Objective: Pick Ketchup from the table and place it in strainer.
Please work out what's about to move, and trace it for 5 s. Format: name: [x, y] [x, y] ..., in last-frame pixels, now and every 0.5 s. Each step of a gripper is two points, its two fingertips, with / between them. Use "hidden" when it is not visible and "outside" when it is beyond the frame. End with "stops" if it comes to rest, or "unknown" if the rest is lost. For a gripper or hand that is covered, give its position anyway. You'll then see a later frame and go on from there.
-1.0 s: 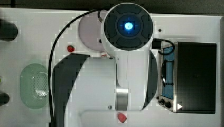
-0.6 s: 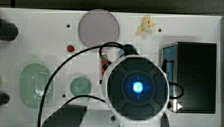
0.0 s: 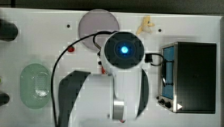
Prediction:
red ketchup bottle: [105, 67] hidden [105, 67] [105, 67] [106, 67] [107, 68] [108, 68] [101, 62] [89, 57] [65, 66] [42, 75]
gripper: [124, 73]/[107, 60] [121, 73]/[103, 72] [118, 73]/[101, 75] [116, 75]/[101, 77] [115, 77]/[101, 79] [112, 76]/[103, 77] [113, 81]/[103, 82] [117, 79]/[104, 81] [94, 76]/[80, 77] [64, 87]/[51, 89] [41, 92]/[29, 92]

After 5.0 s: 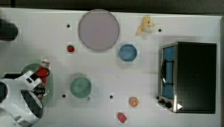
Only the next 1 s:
gripper: [42, 91]/[29, 91] [41, 93]/[28, 92] [43, 89]/[25, 87]

